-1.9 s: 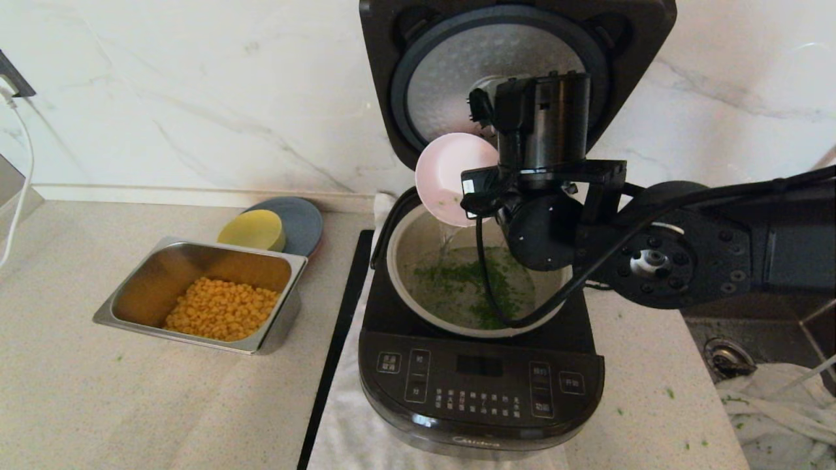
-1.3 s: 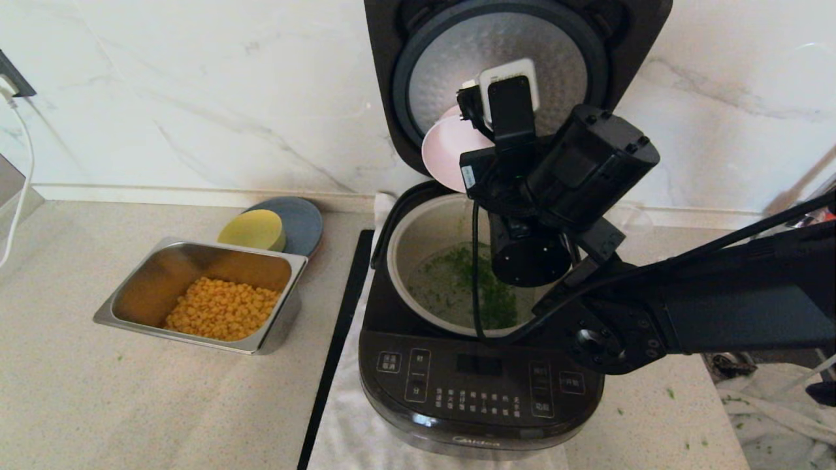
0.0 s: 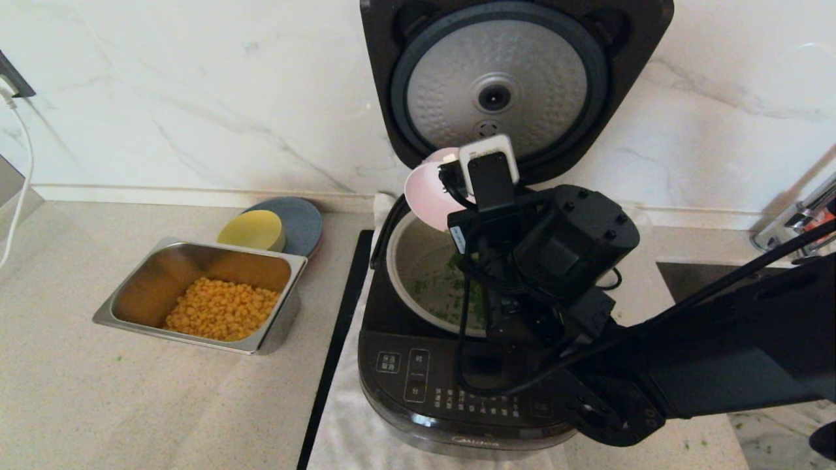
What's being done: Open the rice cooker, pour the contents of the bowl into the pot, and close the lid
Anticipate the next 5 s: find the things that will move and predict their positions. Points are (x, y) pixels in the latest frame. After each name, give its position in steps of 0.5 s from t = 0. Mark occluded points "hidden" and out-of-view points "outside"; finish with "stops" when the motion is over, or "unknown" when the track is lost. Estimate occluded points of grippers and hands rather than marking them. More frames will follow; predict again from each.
pink bowl: (445, 189) (450, 187) (441, 192) (450, 176) (466, 168) (504, 182) (562, 208) (644, 238) (697, 300) (710, 360) (700, 403)
robot's right gripper: (489, 177) (494, 175) (490, 176) (493, 171) (517, 150) (552, 157) (605, 177) (698, 196) (756, 264) (739, 350) (736, 408)

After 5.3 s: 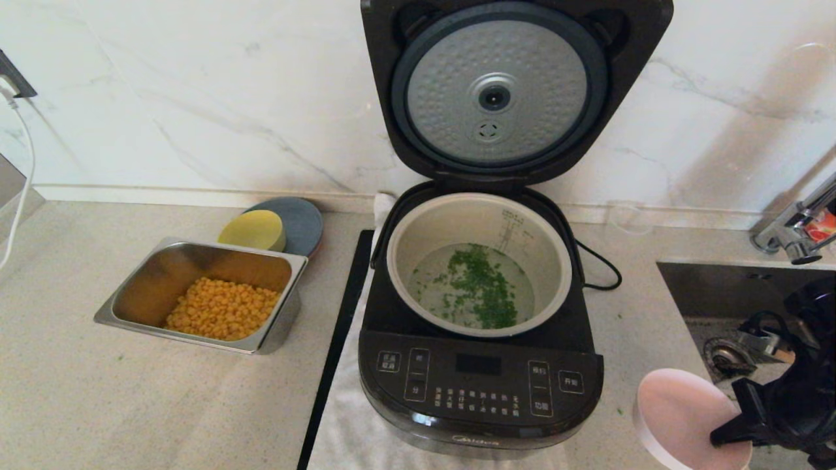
pink bowl: (692, 423) (676, 395) (668, 384) stops
robot's right gripper: (725, 424) (705, 399) (696, 390) (693, 388) (742, 343) (819, 305) outside outside outside outside outside

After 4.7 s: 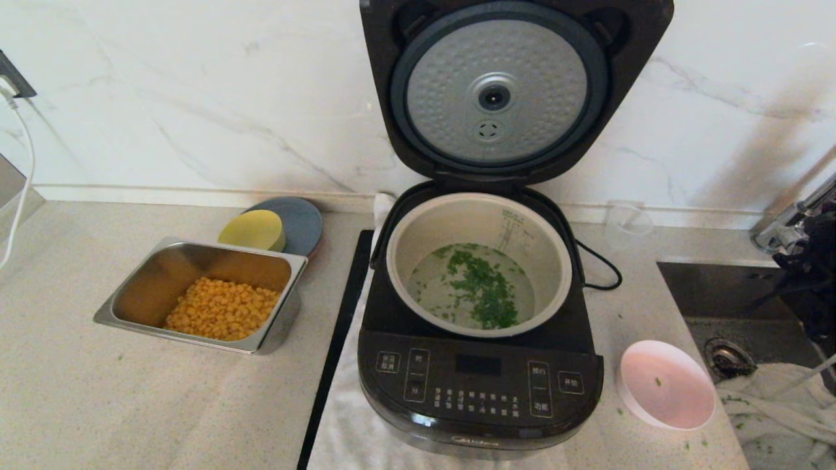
robot's right gripper: outside outside outside (835, 241) outside (827, 233) (830, 227) (815, 174) (770, 81) (703, 44) (680, 11)

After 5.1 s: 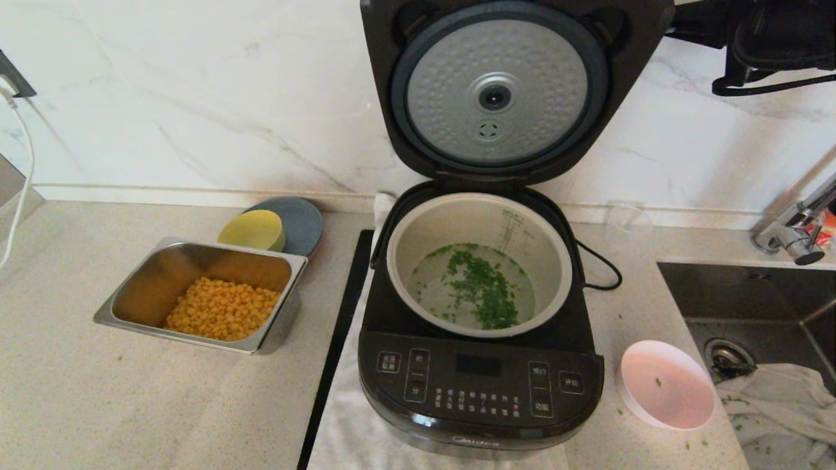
black rice cooker lid: (507, 76) (507, 76) (507, 77) (509, 96) (504, 155) (491, 238) (484, 259) stops
robot's right gripper: (678, 8) (660, 1) (636, 0) (642, 23) (605, 108) (593, 214) (581, 267) (566, 288) (575, 273) (639, 184) (659, 316)

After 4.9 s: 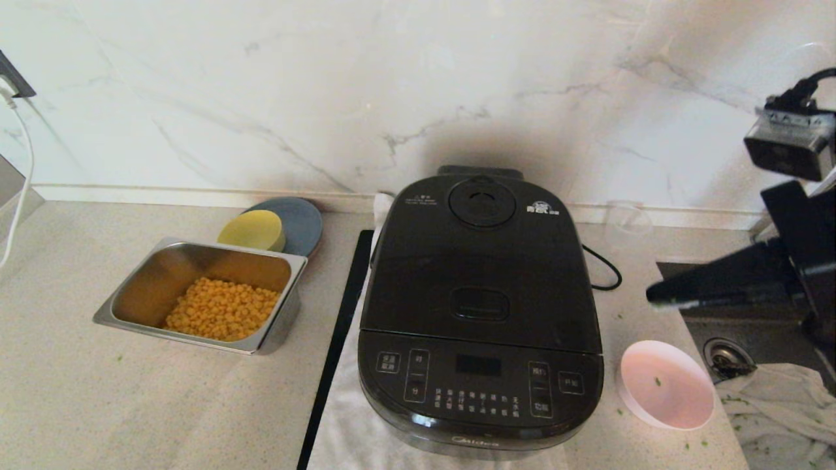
robot's right gripper: (666, 260) (630, 388) (602, 400) (586, 386) (586, 368) (583, 351) (575, 331) (571, 324) (568, 322) (568, 335) (569, 341)

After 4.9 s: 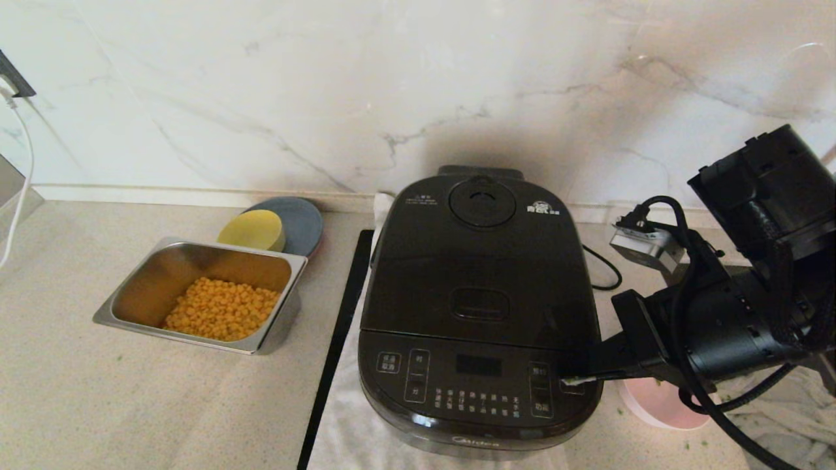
robot's right gripper: (568, 340) (571, 347) (568, 349) (563, 335) (563, 331) (566, 333) (572, 324) (619, 270) outside outside outside

